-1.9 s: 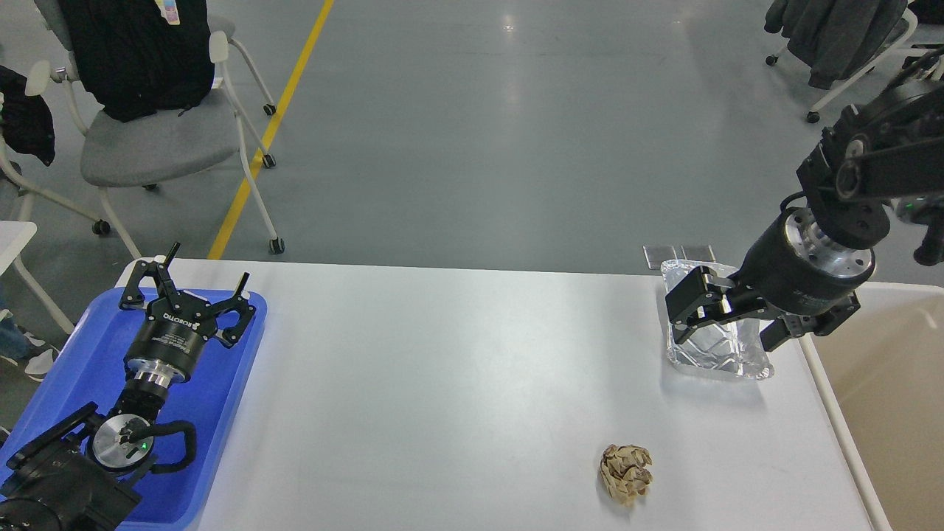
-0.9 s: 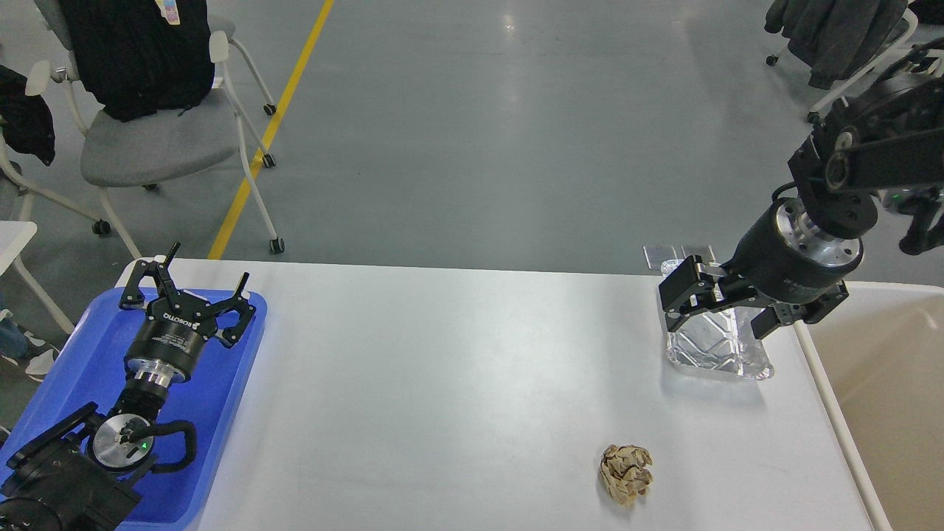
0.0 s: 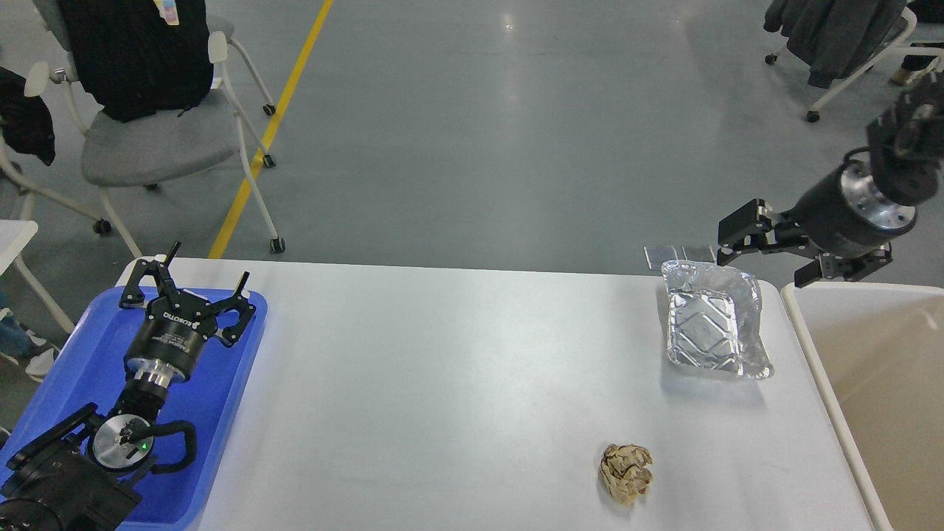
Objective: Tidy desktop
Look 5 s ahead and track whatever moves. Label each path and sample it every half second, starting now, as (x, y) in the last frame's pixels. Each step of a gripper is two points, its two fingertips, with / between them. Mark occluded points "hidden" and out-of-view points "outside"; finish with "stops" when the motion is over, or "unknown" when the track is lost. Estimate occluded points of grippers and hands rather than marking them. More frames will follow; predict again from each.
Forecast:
aluminum foil tray: (714, 320) (714, 320) (714, 320) (714, 320) (714, 320) (715, 319) (717, 318) (719, 316) (720, 290) (719, 226) (723, 164)
robot's right gripper: (724, 241)/(791, 263) (775, 207)/(841, 229) (758, 254)/(817, 272) (755, 291)/(809, 308) (725, 320)/(771, 335) (723, 335)/(763, 347) (742, 356)/(743, 356) (740, 362)/(740, 362) (747, 331)/(747, 331) (762, 267)/(762, 267) (777, 201)/(777, 201)

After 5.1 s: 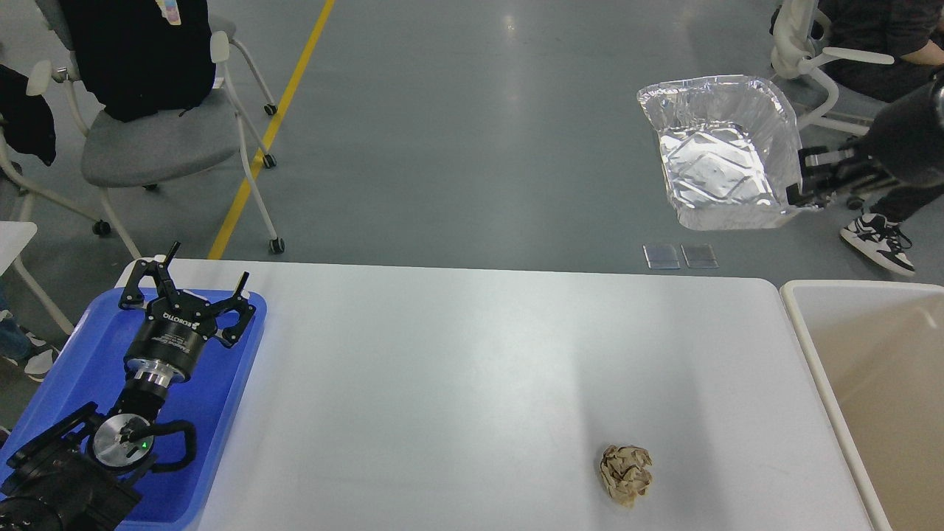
aluminum foil tray: (724, 152) (741, 147) (805, 191) (875, 257) (941, 322) (933, 382) (925, 386) hidden hidden hidden hidden
robot's right gripper: (779, 192)/(779, 192) (793, 187)/(793, 187) (925, 226)/(925, 226) outside outside outside outside outside (930, 154)/outside (652, 116)/(711, 123) (602, 205)/(668, 191)

